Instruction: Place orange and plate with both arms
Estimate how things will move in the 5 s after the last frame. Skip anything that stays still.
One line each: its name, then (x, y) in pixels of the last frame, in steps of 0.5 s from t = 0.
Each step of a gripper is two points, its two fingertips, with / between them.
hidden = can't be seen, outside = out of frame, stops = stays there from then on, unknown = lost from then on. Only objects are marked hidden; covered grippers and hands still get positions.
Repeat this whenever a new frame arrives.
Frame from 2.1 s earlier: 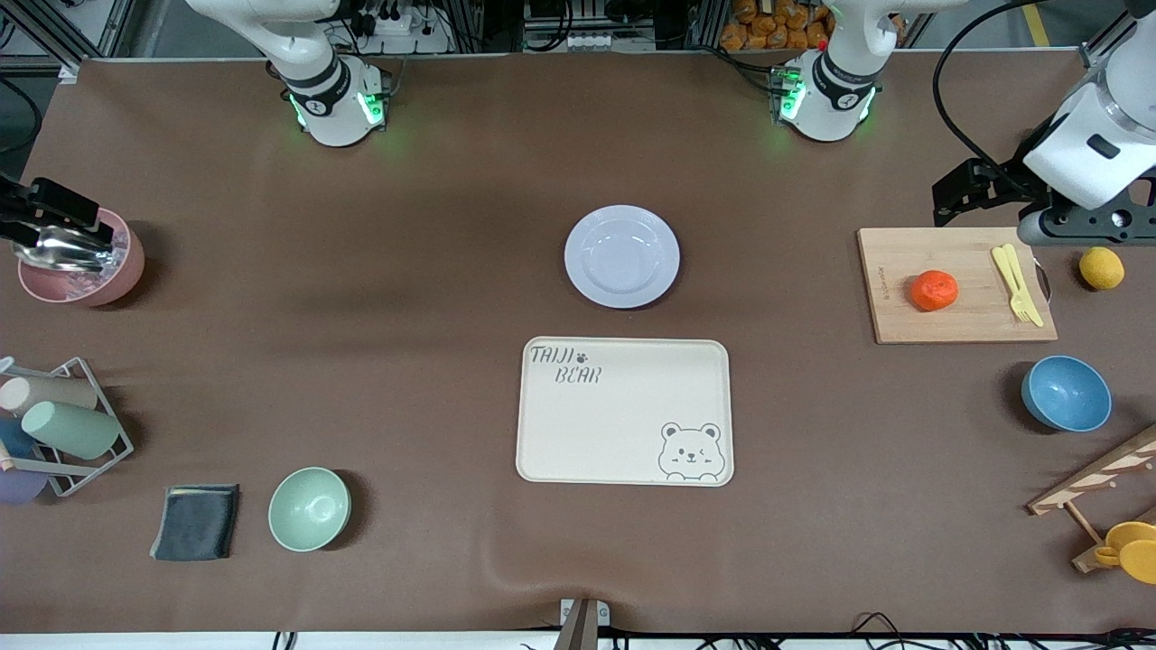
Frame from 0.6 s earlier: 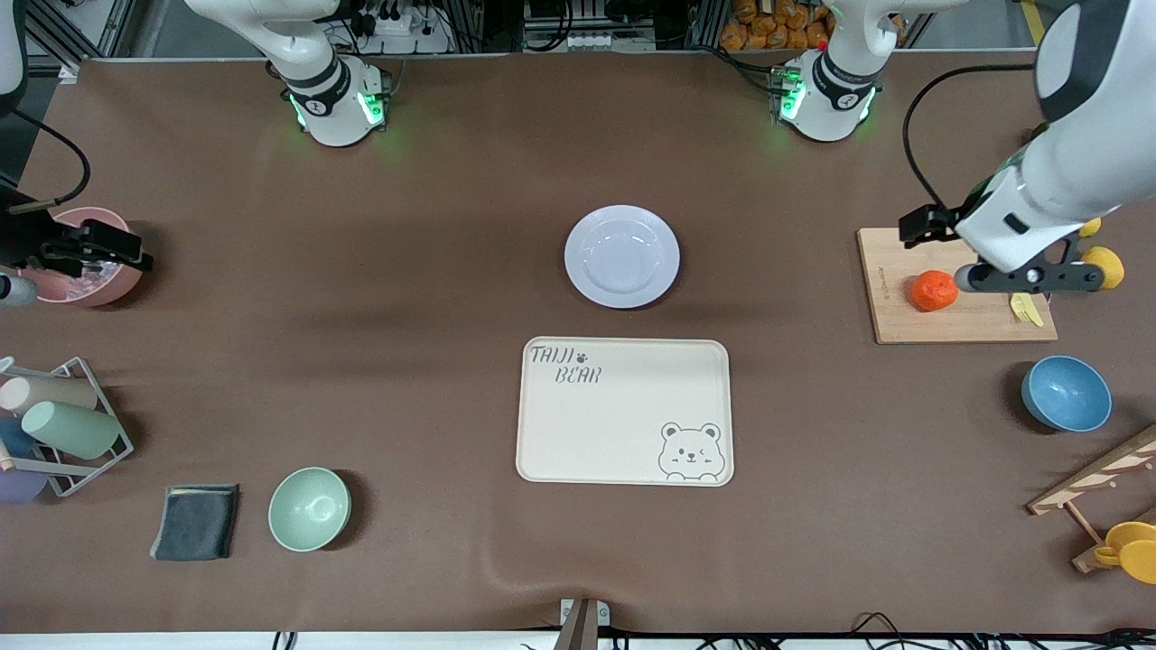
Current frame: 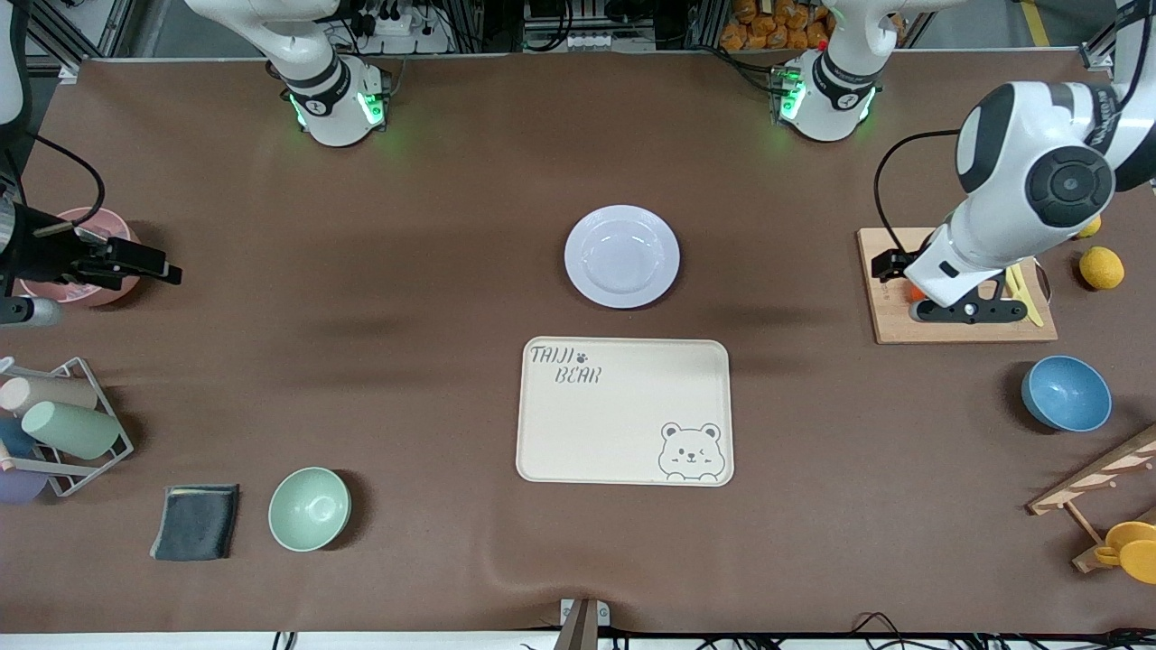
robot's left gripper: (885, 278)/(946, 277) (906, 281)/(962, 278) (914, 287)/(966, 284) (923, 294)/(973, 290) (915, 292)/(963, 289) (921, 296)/(958, 295) (908, 285)/(951, 285) (827, 265)/(870, 261) (726, 239)/(767, 234) (642, 237)/(680, 232) (604, 253)/(638, 246)
robot's right gripper: (123, 283)/(179, 278) (165, 292)/(214, 285) (213, 306)/(253, 300) (256, 307)/(290, 304) (304, 305)/(331, 307) (347, 299)/(368, 306) (382, 297)/(404, 304) (409, 295)/(428, 298) (437, 288)/(456, 291) (463, 286)/(480, 286) (482, 283)/(499, 282)

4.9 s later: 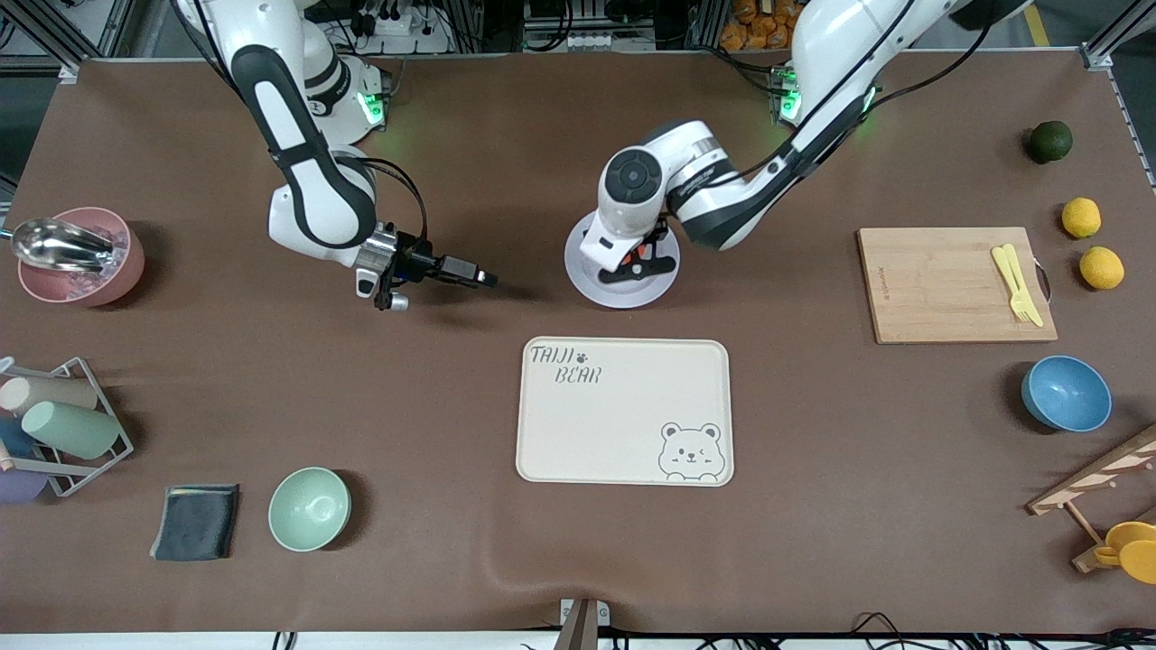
orange: hidden (612, 265) (609, 264) (609, 264) (609, 264) (609, 264) (609, 264) (612, 265) (624, 273) (638, 286) (647, 306)
white round plate: (621, 256) (621, 256) (621, 256) (621, 256) (621, 256) (621, 256) (621, 256) (623, 257) (631, 262) (641, 269) (645, 286)
robot's left gripper: (607, 249)/(641, 242) (597, 268)/(629, 260) (589, 272)/(632, 261) (627, 299)/(677, 286) (699, 315)/(757, 304) (756, 322)/(817, 315) (822, 299)/(888, 297) (914, 242)/(987, 242) (966, 206)/(1045, 209) (982, 201)/(1062, 203) (982, 201)/(1062, 203)
robot's right gripper: (479, 283)/(497, 282) (491, 281)/(509, 279) (492, 281)/(510, 278) (507, 275)/(526, 268) (544, 262)/(557, 257) (556, 263)/(566, 259) (564, 259)/(573, 256) (574, 253)/(580, 251) (581, 254)/(583, 254) (596, 256)/(596, 255) (601, 266)/(602, 265)

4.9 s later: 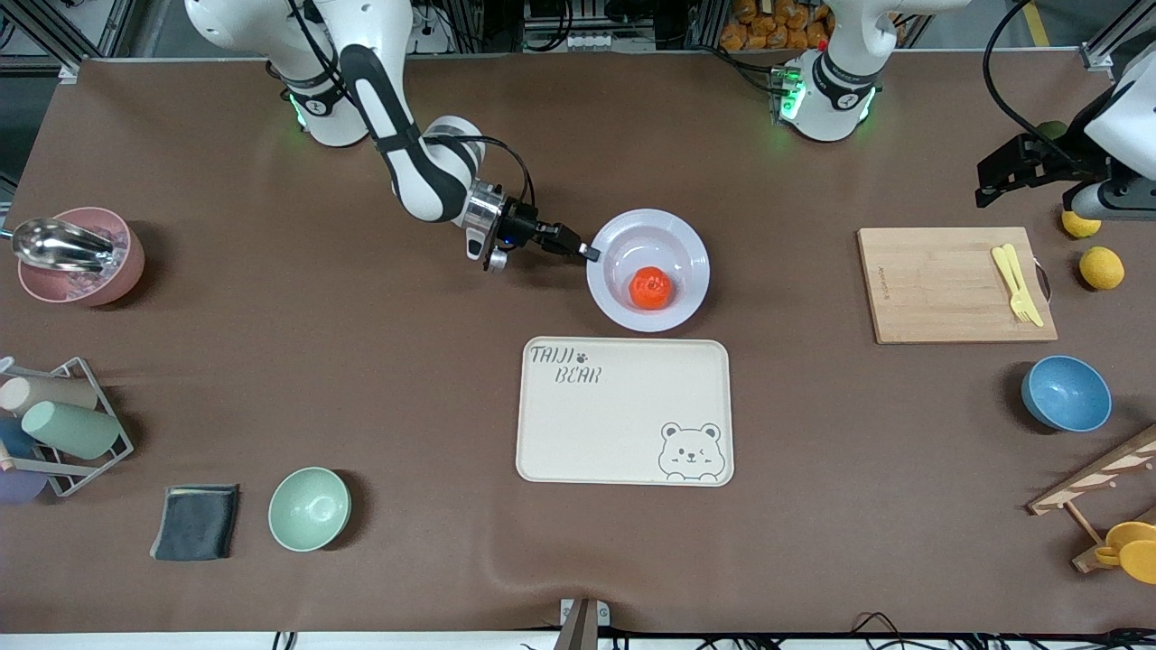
orange: (650, 289) (639, 348) (635, 379) (630, 411) stops
white round plate: (647, 269) (639, 328) (636, 360) (632, 391) (626, 398) stops
robot's right gripper: (600, 257)/(600, 257) (589, 308)/(590, 307) (590, 347)/(590, 347) (586, 368)/(587, 368) (578, 377)/(580, 378) (563, 378)/(570, 381) (557, 377)/(565, 385) (526, 383)/(535, 394) (434, 373)/(455, 390) (326, 366)/(360, 382) (219, 363)/(264, 373)

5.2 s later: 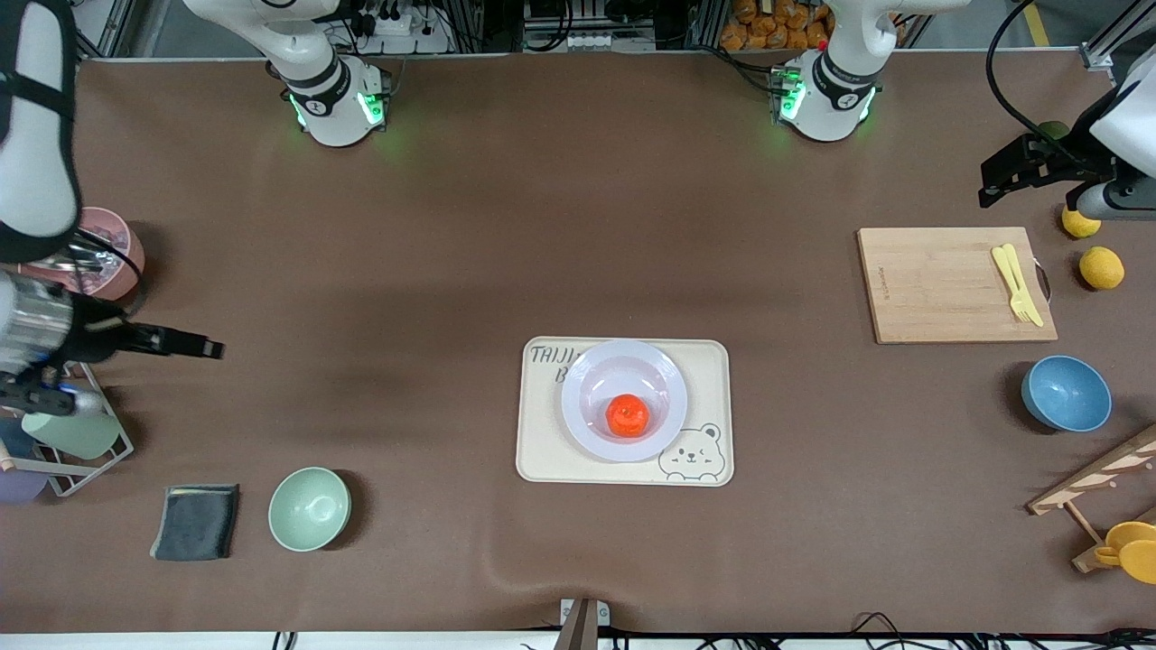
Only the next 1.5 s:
robot's right gripper: (172, 346)/(221, 353) (73, 276)/(137, 279) (47, 246)/(119, 248) (51, 245)/(123, 246)

